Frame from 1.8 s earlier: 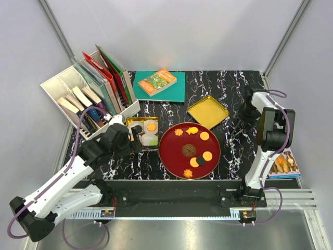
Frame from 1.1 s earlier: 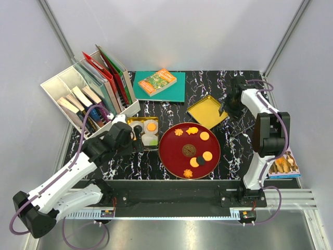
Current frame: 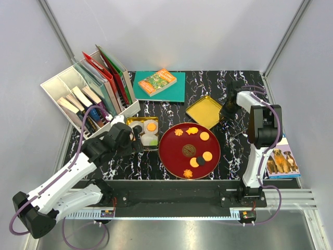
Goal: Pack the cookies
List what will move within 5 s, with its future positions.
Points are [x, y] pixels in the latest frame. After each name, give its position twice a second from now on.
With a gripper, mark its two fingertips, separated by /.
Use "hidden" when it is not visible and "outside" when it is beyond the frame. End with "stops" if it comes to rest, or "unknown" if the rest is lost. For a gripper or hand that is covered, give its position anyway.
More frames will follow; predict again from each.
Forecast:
snowman tin lid with gold underside: [206, 112] [206, 102] [194, 97] [188, 115] [191, 132] [186, 133] [183, 135] [182, 136] [182, 134] [180, 125] [155, 111]
robot's left gripper: [123, 150]/[142, 146] [124, 150]/[143, 146] [126, 138]/[145, 137] [131, 126]/[151, 131] [151, 132]/[165, 145] [162, 135]/[172, 146] [168, 137]/[175, 146] [175, 143]/[176, 145] [175, 143]/[176, 145] [174, 137]/[176, 138] [160, 124]/[163, 126]
robot's right gripper: [221, 121]/[221, 121] [225, 111]/[225, 111] [213, 102]/[213, 102] [204, 119]/[204, 119] [212, 137]/[212, 137] [208, 134]/[208, 134] [205, 141]/[205, 141] [203, 140]/[203, 140] [202, 137]/[204, 139] [196, 123]/[209, 132] [202, 103]/[213, 111]

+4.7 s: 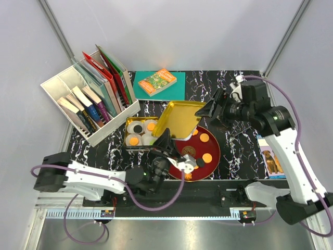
snowman tin lid with gold underside: [178, 120] [131, 102] [138, 117] [153, 123] [157, 122] [160, 122] [162, 122] [162, 122] [160, 121] [154, 123] [148, 125]
thin black tongs: [245, 125] [245, 125] [245, 125] [245, 125] [245, 125] [246, 124] [252, 119] stops
robot's left gripper: [168, 128]/[171, 130] [135, 114]/[138, 115] [139, 117]/[141, 118] [150, 121]/[151, 121] [147, 118]/[147, 118] [148, 118]/[148, 118] [151, 117]/[151, 116] [151, 117]/[153, 112] [115, 123]/[128, 113] [103, 145]/[118, 133] [102, 148]/[117, 136]
robot's right gripper: [197, 114]/[210, 123] [203, 105]/[215, 114] [203, 114]/[215, 123] [190, 122]/[197, 129] [187, 122]/[188, 127] [184, 111]/[182, 115] [179, 115]/[178, 117] [179, 120]/[179, 120] [176, 115]/[176, 116] [170, 116]/[171, 116] [161, 116]/[161, 116]

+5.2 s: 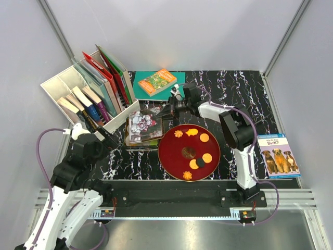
snowman tin lid with gold underside: [146, 126] [142, 129] [141, 130] [141, 131] [140, 132] [138, 132] [138, 132] [138, 132] [140, 132] [143, 130] [145, 130]
robot's left gripper: [102, 149]/[117, 137] [103, 152]/[118, 141] [104, 152]/[120, 141] [106, 151]/[121, 140] [111, 150]/[126, 139] [113, 146]/[128, 137] [114, 142]/[128, 133] [116, 138]/[129, 129] [123, 135]/[134, 128] [126, 135]/[137, 128] [127, 133]/[138, 126]
robot's right gripper: [158, 118]/[158, 119] [153, 119]/[153, 119] [154, 125]/[154, 125] [154, 125]/[156, 128] [156, 127]/[158, 129] [161, 128]/[163, 130] [166, 125]/[167, 126] [167, 126]/[168, 128] [166, 125]/[168, 126] [166, 127]/[168, 129] [163, 128]/[165, 129]

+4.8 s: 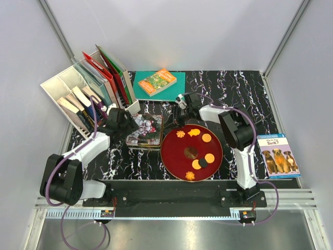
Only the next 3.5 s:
robot's left gripper: [127, 133]/[138, 126] [127, 133]/[138, 126] [127, 133]/[139, 126] [128, 133]/[140, 126] [127, 133]/[140, 126] [124, 129]/[138, 120] [111, 124]/[127, 115] [113, 128]/[131, 122]
robot's right gripper: [163, 127]/[165, 129] [163, 128]/[165, 130] [167, 122]/[170, 123] [155, 107]/[157, 108] [156, 121]/[158, 122] [157, 120]/[159, 121] [158, 105]/[160, 106] [187, 104]/[193, 104]

